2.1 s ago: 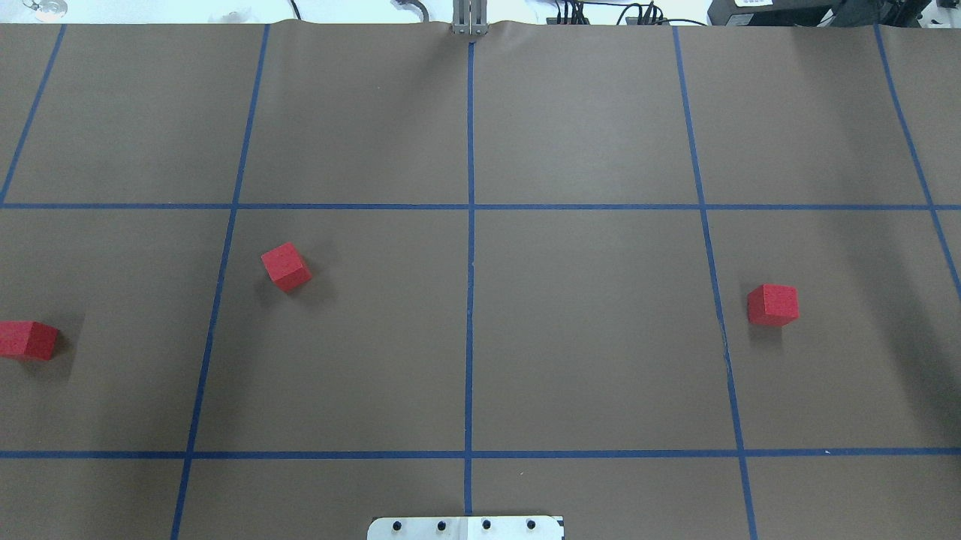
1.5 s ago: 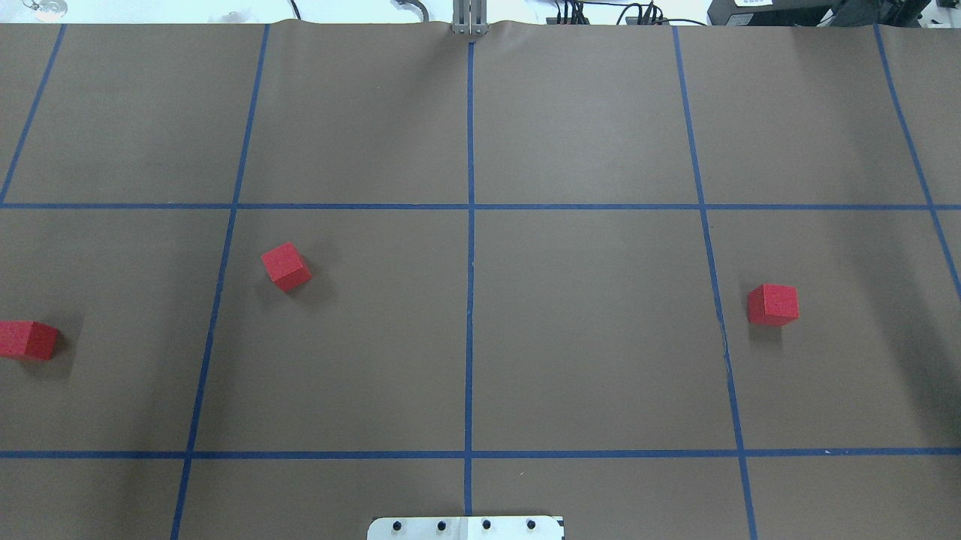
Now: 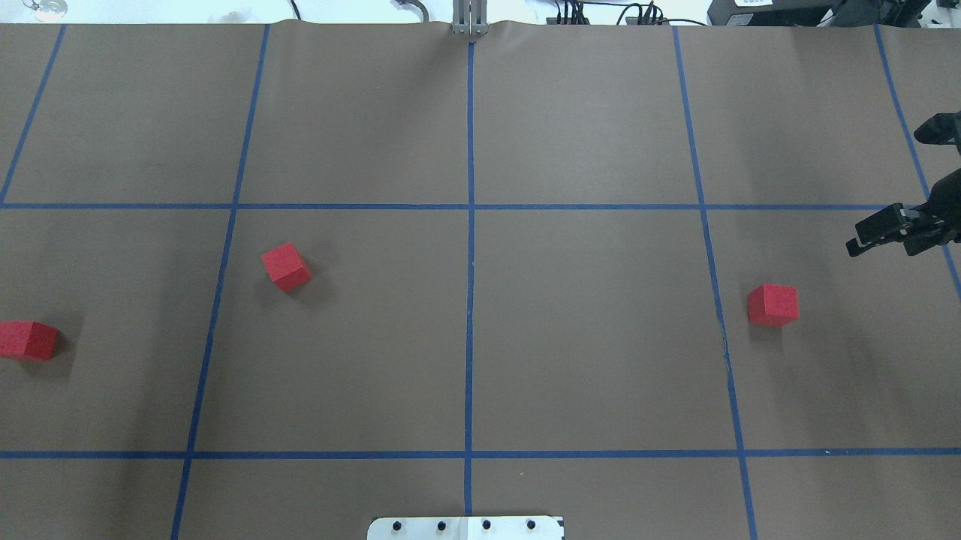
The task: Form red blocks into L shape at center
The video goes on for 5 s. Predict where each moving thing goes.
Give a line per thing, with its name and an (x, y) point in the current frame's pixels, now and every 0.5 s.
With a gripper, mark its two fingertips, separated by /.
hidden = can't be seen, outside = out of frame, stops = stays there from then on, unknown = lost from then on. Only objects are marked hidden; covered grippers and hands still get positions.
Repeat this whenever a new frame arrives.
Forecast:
red cube: (773, 305) (773, 305) (773, 305) (773, 306) (719, 300) (643, 291) (533, 284) (486, 276) (478, 285) (476, 290) (471, 291)
robot's right gripper: (851, 251)/(906, 250) (770, 283)/(826, 287) (756, 294)/(811, 299) (755, 304)/(806, 308) (754, 310)/(786, 312) (643, 290)/(676, 294) (508, 287)/(541, 291) (464, 274)/(497, 278) (462, 289)/(495, 292) (462, 295)/(495, 297) (457, 297)/(489, 299)

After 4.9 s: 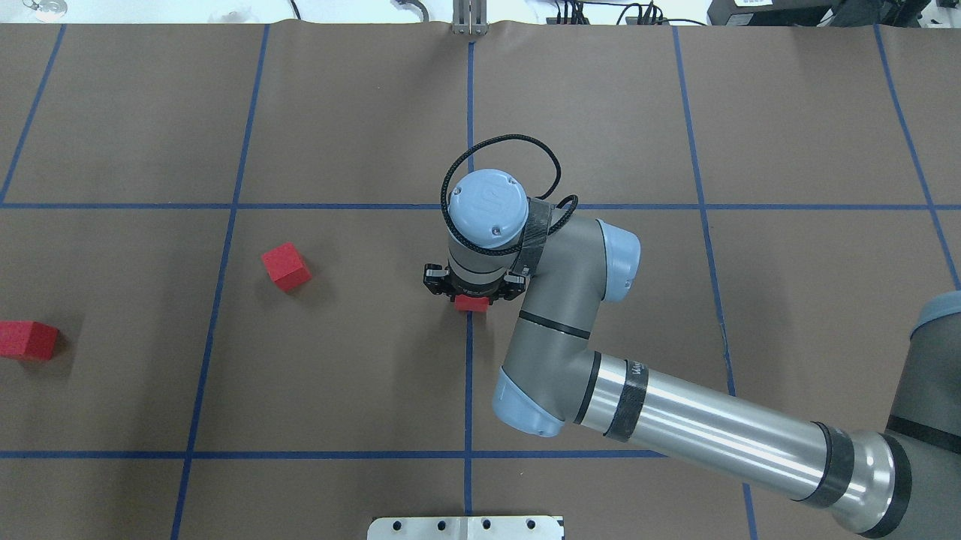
robot's left gripper: outside outside outside (46, 255)/(100, 230) (170, 283)/(223, 257) (212, 295)/(264, 268) (242, 290)/(294, 264) (260, 288)/(311, 263) (268, 285)/(318, 261) stops
robot's right gripper: (458, 296)/(490, 298) (447, 297)/(495, 300) (447, 291)/(503, 291) (516, 254)/(574, 261) (579, 237)/(637, 247) (592, 237)/(650, 248) stops

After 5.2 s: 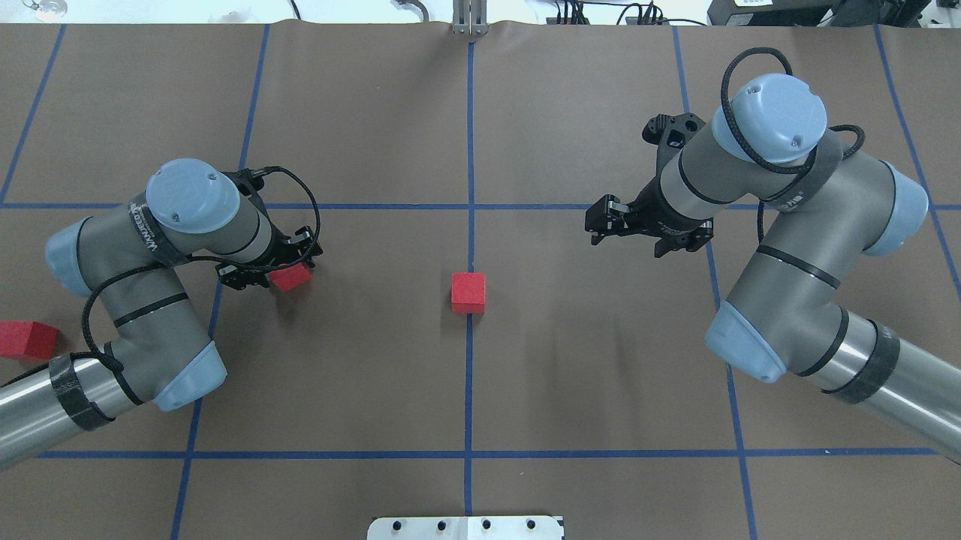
red cube: (288, 270) (301, 260) (364, 224) (430, 206) (457, 225) (463, 237) (467, 247) (468, 253) (468, 257) stops
robot's left gripper: (270, 281)/(311, 263) (290, 268)/(319, 256) (365, 223)/(396, 217) (420, 210)/(451, 210) (445, 231)/(476, 232) (452, 246)/(483, 247) (454, 252)/(484, 252) (454, 257)/(485, 257) (454, 262)/(485, 262) stops

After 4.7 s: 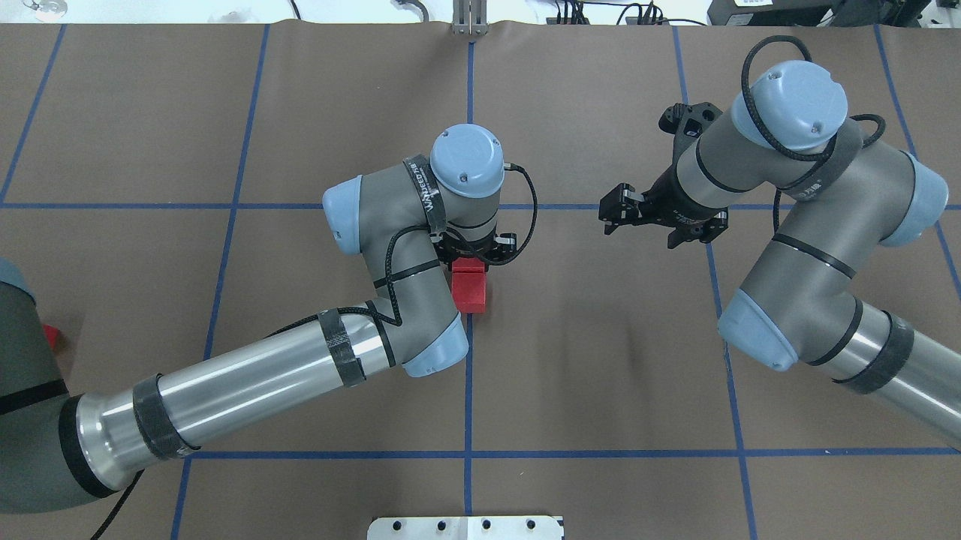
robot's left gripper: (454, 265)/(485, 266) (454, 267)/(485, 267) (455, 267)/(486, 268) (455, 267)/(486, 268) (455, 267)/(486, 268) (455, 267)/(486, 268) (448, 262)/(499, 264) (421, 253)/(479, 254) (261, 276)/(323, 279) (73, 284)/(133, 297) outside/(28, 308)
robot's right gripper: (610, 229)/(668, 242) (610, 229)/(668, 242) (611, 228)/(668, 241) (611, 228)/(669, 240) (611, 227)/(669, 240) (611, 226)/(669, 238) (611, 225)/(669, 238) (613, 221)/(671, 234) (618, 214)/(676, 228) stops

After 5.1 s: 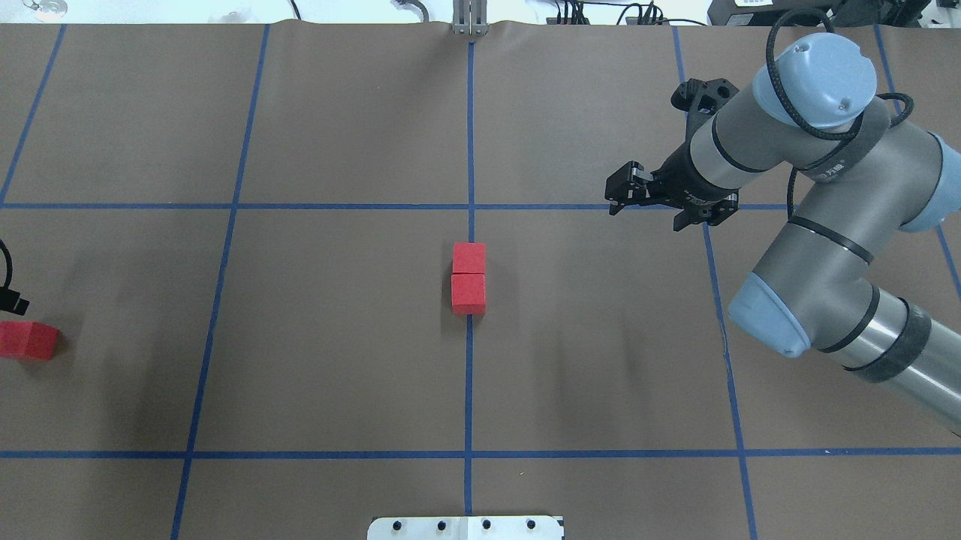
red cube: (26, 341) (26, 341) (26, 341) (26, 341) (26, 341) (26, 341) (26, 341) (53, 332) (123, 300) (236, 292) (343, 273)
robot's left gripper: outside/(26, 308) outside/(27, 308) outside/(36, 305) outside/(50, 325) outside/(47, 334) (5, 333)/(51, 337) (16, 338)/(53, 342) (48, 332)/(80, 331) (121, 306)/(150, 288) (237, 307)/(257, 280) (354, 291)/(367, 261)

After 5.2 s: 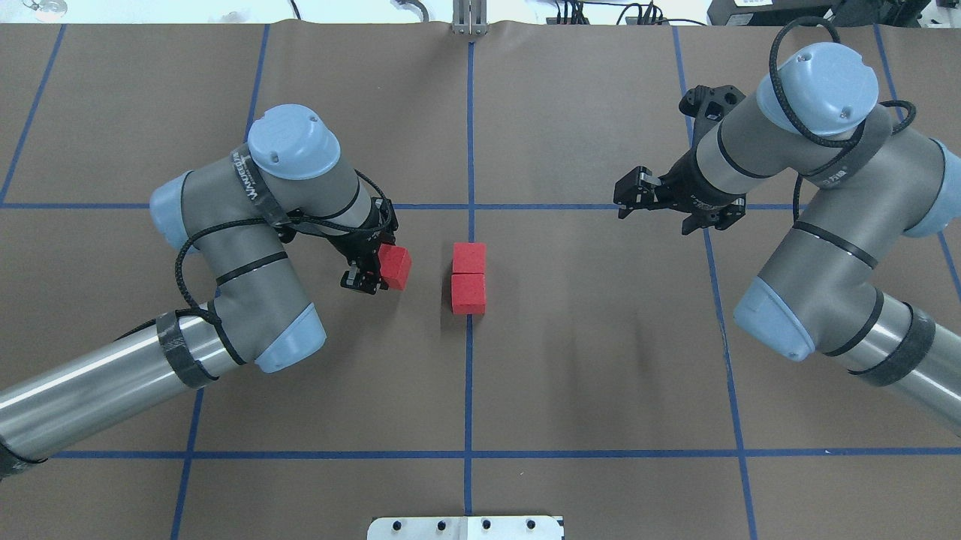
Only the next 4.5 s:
red cube: (390, 266) (414, 257) (423, 258) (427, 259) (429, 258) stops
robot's left gripper: (383, 285)/(394, 256) (408, 276)/(416, 247) (422, 274)/(427, 246) (424, 278)/(429, 250) (426, 277)/(430, 249) (429, 277)/(432, 249) stops

